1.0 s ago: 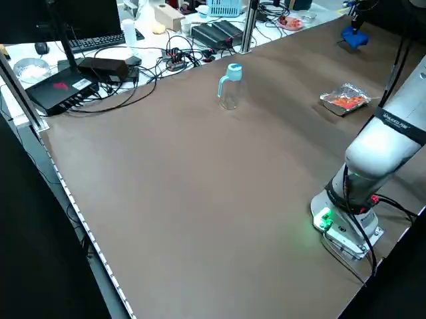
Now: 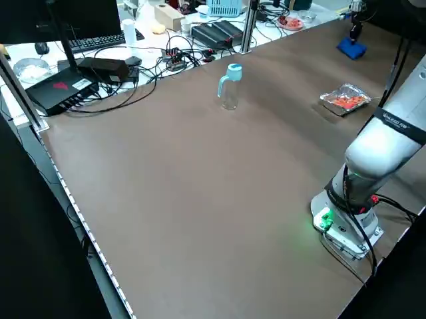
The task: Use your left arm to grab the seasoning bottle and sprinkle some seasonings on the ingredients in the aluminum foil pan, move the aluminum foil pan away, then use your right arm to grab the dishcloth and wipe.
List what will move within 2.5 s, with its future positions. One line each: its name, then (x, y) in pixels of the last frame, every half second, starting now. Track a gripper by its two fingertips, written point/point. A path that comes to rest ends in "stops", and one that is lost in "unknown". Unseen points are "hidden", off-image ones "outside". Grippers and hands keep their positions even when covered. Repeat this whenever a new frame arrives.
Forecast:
robot's right gripper: (355, 42)/(354, 43) (357, 31)/(352, 35) outside/(360, 3) outside outside outside

